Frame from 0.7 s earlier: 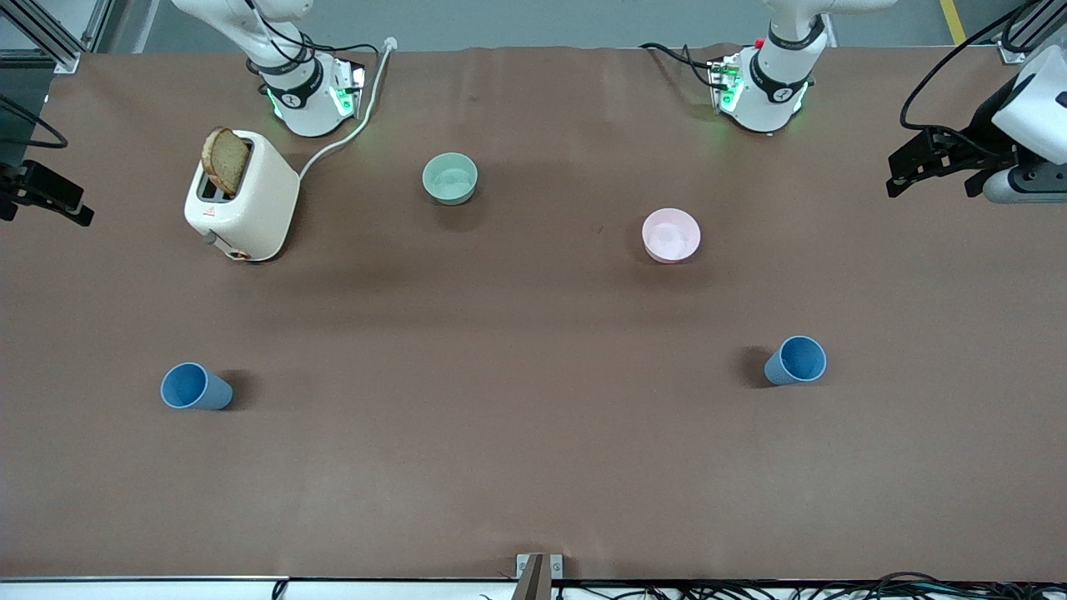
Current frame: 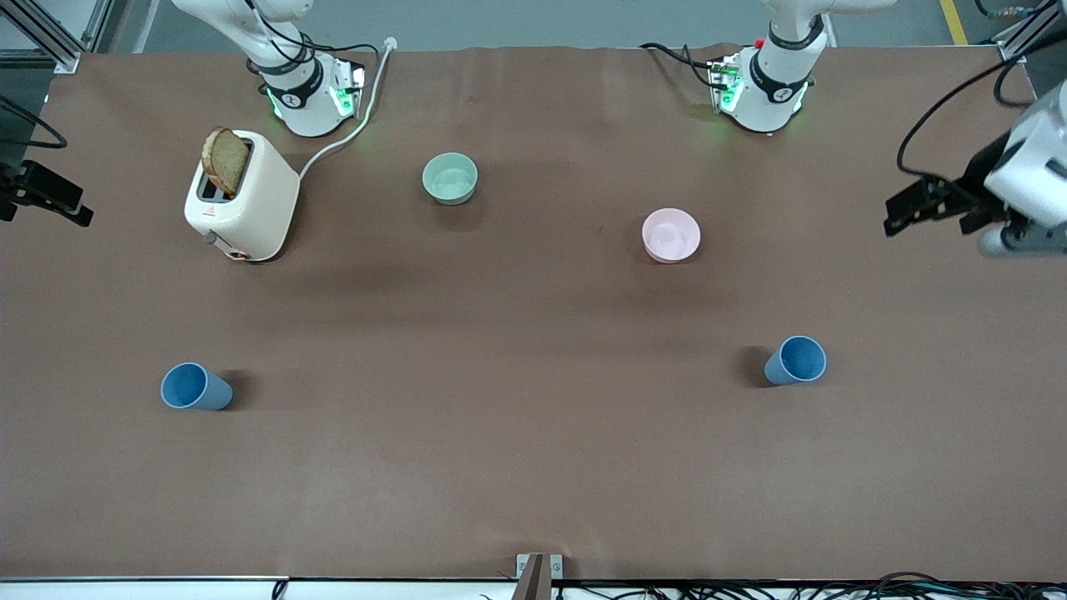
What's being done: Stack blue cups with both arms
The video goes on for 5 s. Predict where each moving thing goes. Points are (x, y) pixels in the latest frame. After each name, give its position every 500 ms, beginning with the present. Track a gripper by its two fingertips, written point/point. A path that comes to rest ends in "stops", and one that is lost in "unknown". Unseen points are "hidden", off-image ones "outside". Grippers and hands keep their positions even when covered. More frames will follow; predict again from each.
blue cup: (195, 387) (195, 387) (195, 387) (197, 387) (198, 387) (182, 382) (141, 351) (96, 271) (92, 219) (105, 221) (245, 245)
blue cup: (795, 360) (795, 360) (795, 360) (795, 360) (790, 365) (724, 357) (627, 343) (560, 338) (533, 338) stops
robot's left gripper: (888, 234)/(957, 232) (861, 326)/(921, 326) (828, 353)/(879, 355) (808, 357)/(846, 358) (812, 362)/(818, 362) (767, 364)/(769, 364) (637, 337)/(639, 336) (574, 333)/(576, 332) (547, 331)/(549, 330) (545, 331)/(550, 329) (565, 361)/(598, 341)
robot's right gripper: (17, 214)/(88, 220) (4, 236)/(74, 242) (49, 348)/(108, 351) (109, 390)/(158, 391) (151, 388)/(181, 389) (174, 391)/(176, 391) (107, 360)/(110, 360) (50, 259)/(53, 260) (65, 217)/(68, 217) (71, 219)/(74, 219) (139, 224)/(142, 225)

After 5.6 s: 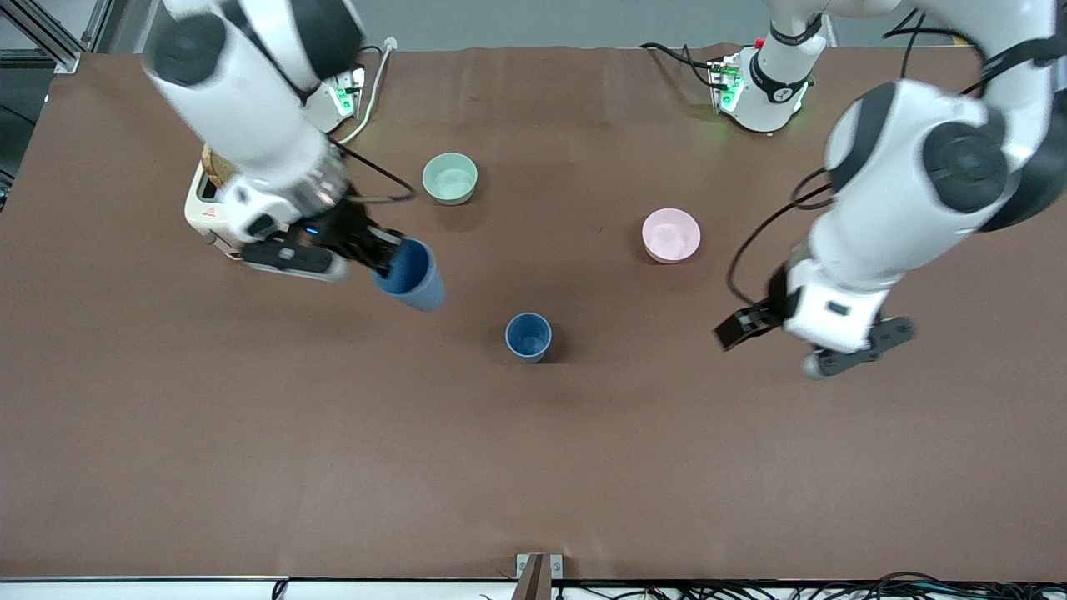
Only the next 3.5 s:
blue cup: (408, 273) (492, 313) (530, 315) (525, 318) (528, 326) stops
robot's left gripper: (728, 343)/(781, 320) (874, 271)/(942, 262) (913, 216)/(985, 215) (904, 199)/(976, 199) stops
robot's right gripper: (385, 273)/(388, 273) (470, 310)/(473, 311) (511, 311)/(513, 311) (506, 313)/(508, 314) (499, 318)/(502, 319) (494, 322)/(507, 326) (421, 338)/(465, 353) (188, 315)/(240, 330)

